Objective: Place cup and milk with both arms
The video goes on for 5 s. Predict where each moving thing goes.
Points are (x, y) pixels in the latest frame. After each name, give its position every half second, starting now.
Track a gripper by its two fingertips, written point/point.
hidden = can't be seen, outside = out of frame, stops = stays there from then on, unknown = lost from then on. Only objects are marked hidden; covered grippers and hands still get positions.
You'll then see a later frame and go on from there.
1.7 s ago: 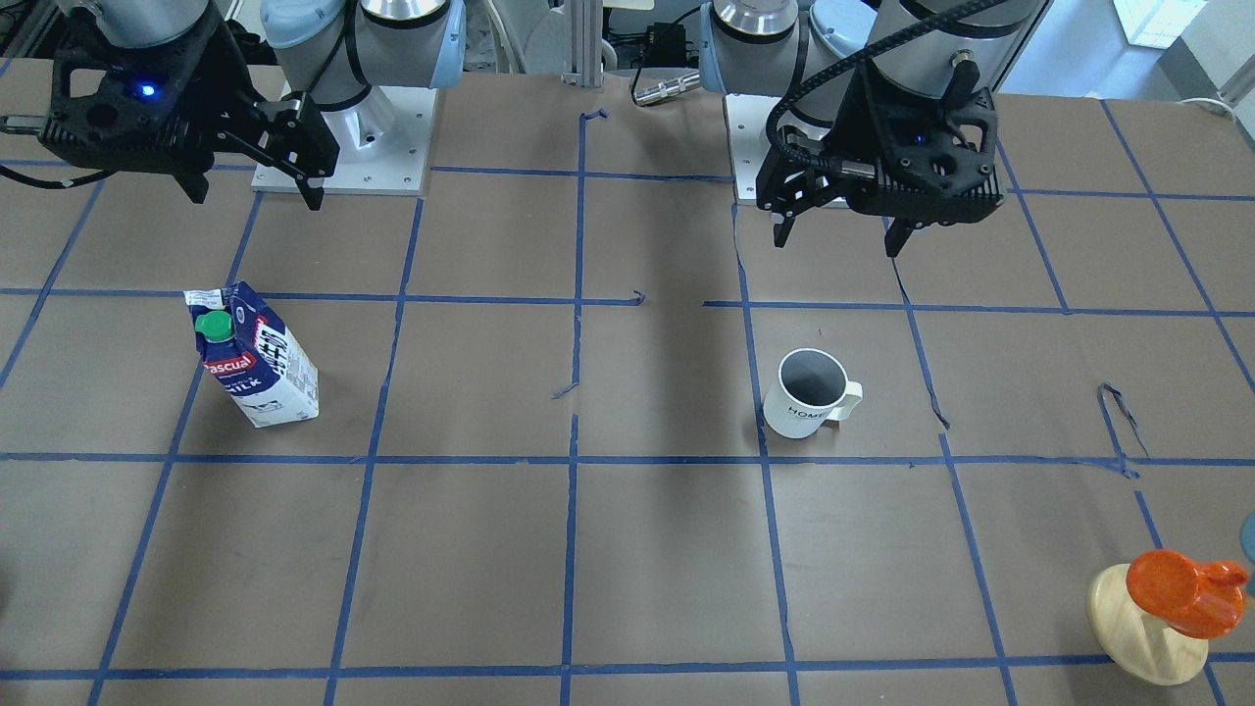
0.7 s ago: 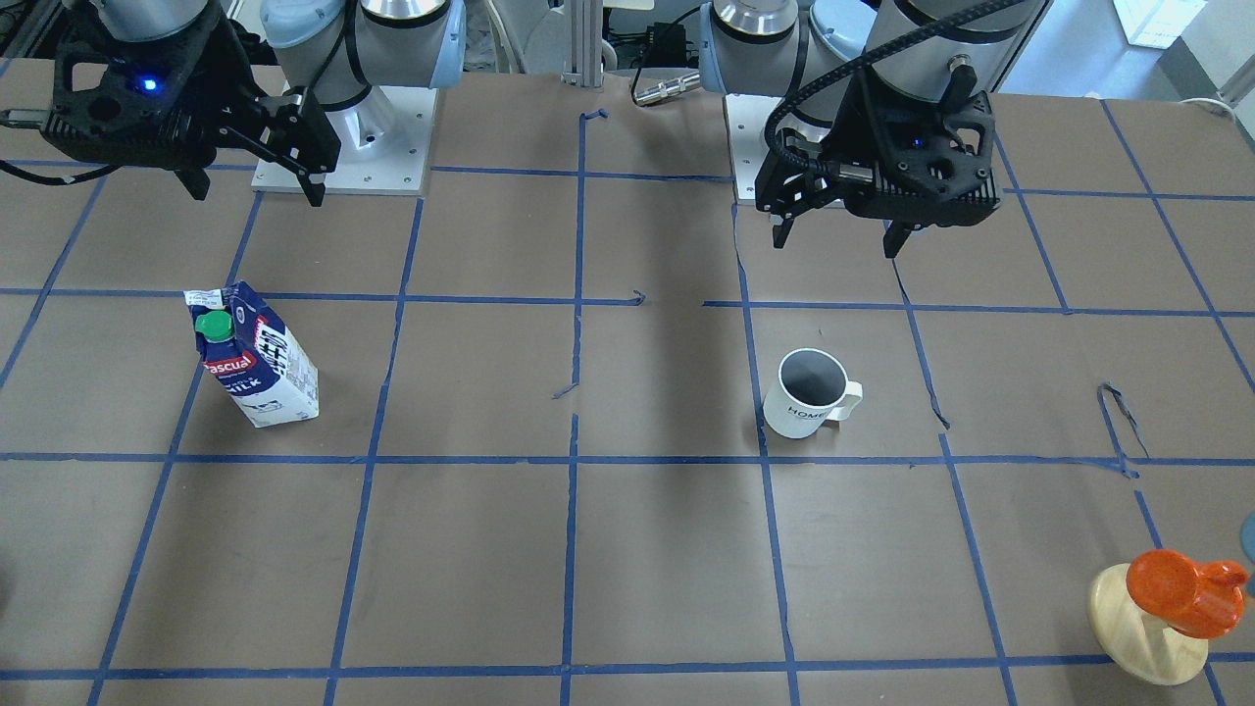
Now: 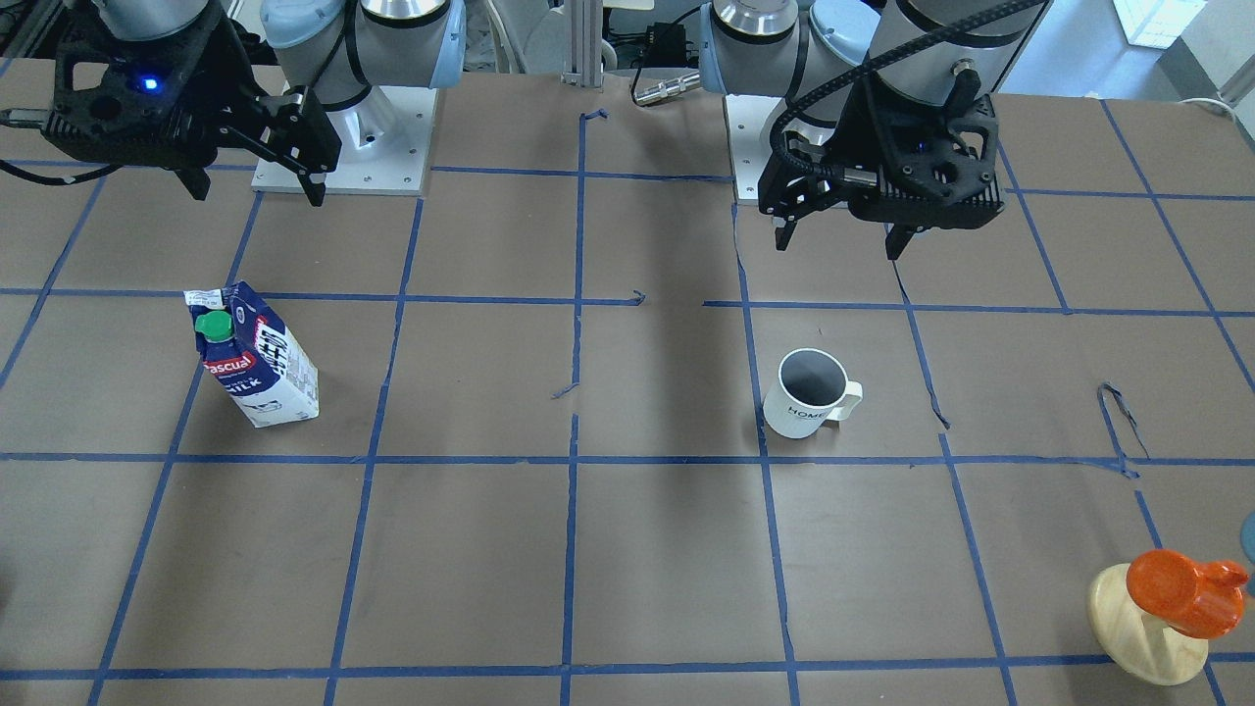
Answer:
white mug: (810, 392) (810, 392) (810, 392) (810, 392) (810, 392) (810, 392) (805, 403) (761, 405) (640, 355) (584, 319) (581, 318)
robot's left gripper: (886, 245)/(783, 240) (865, 258)/(764, 255) (861, 264)/(761, 260) (837, 308)/(751, 302) (827, 334)/(758, 320) (824, 340)/(774, 330) (800, 342)/(797, 342) (760, 375)/(757, 375) (611, 328)/(607, 328) (568, 260)/(564, 260) (566, 271)/(551, 268)
robot's right gripper: (320, 205)/(217, 200) (320, 205)/(218, 201) (321, 205)/(218, 201) (320, 205)/(218, 201) (311, 216)/(209, 212) (275, 247)/(173, 260) (268, 294)/(175, 314) (281, 311)/(196, 332) (290, 314)/(208, 333) (299, 307)/(220, 326) (277, 304)/(201, 319)

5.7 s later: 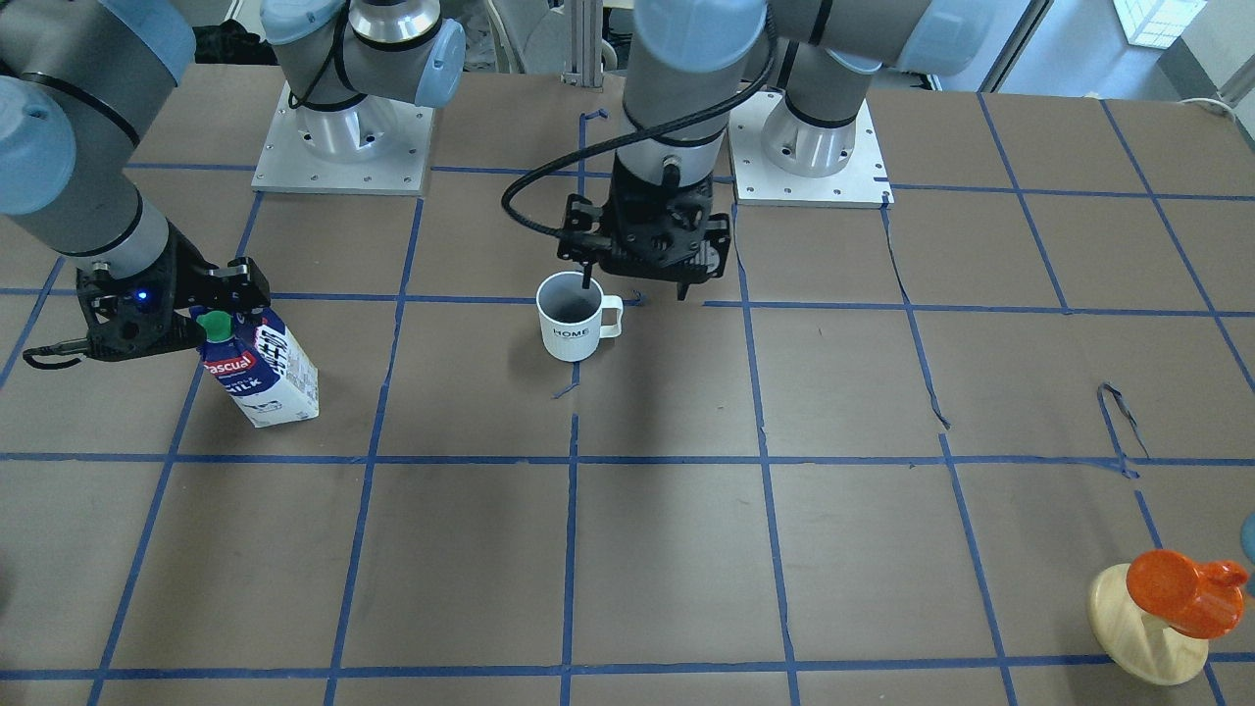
blue and white milk carton: (255, 357) (266, 361) (277, 366) (310, 361) (379, 341) (448, 321) (487, 309) (494, 306) stops
robot's left gripper: (686, 278)/(600, 271) (842, 255)/(745, 252) (874, 241)/(777, 240) (883, 244)/(786, 244) stops
robot's right gripper: (276, 301)/(210, 314) (273, 310)/(234, 318) (264, 319)/(232, 325) (340, 314)/(308, 318) (440, 292)/(409, 294) (489, 267)/(459, 268) (500, 254)/(471, 255) (507, 255)/(478, 256) (509, 256)/(481, 257) (510, 258)/(481, 259) (522, 260)/(493, 261)

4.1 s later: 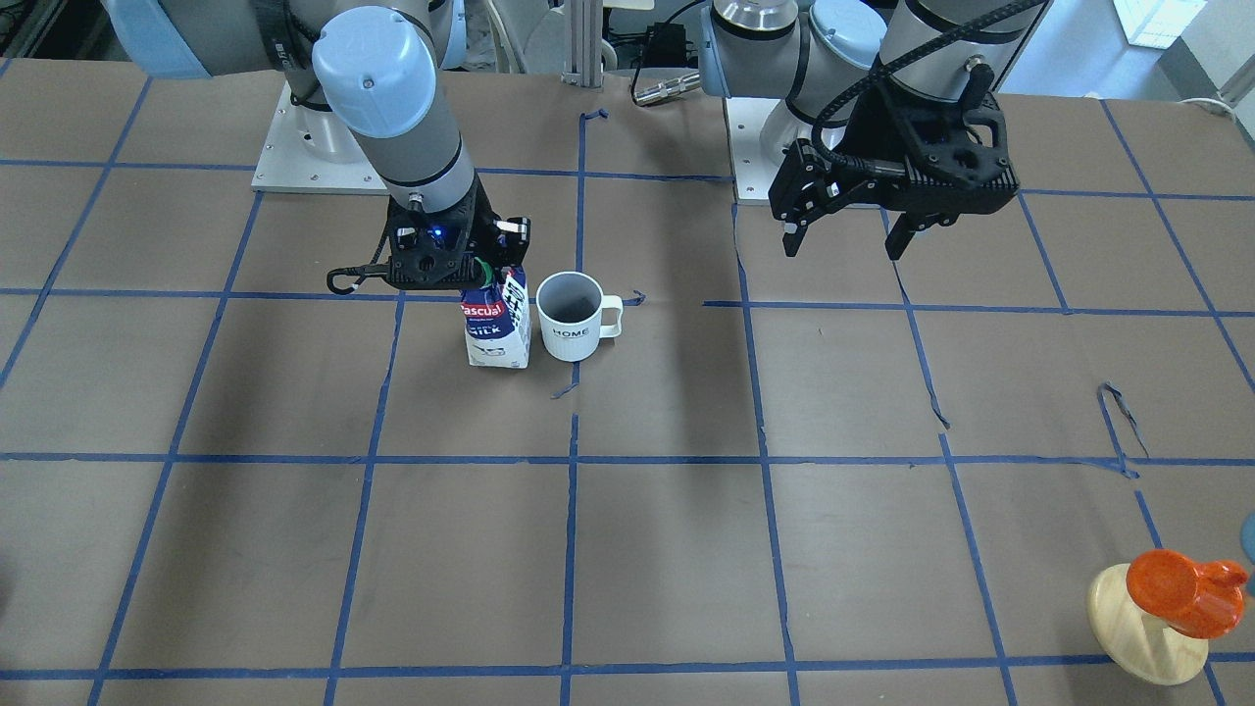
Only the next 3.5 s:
robot's right gripper: (509, 256)/(481, 257) (511, 259)/(482, 259) (523, 261)/(494, 262) (531, 263)/(473, 265) (504, 253)/(423, 253) (404, 247)/(314, 246) (348, 236)/(253, 234) (330, 221)/(234, 219)

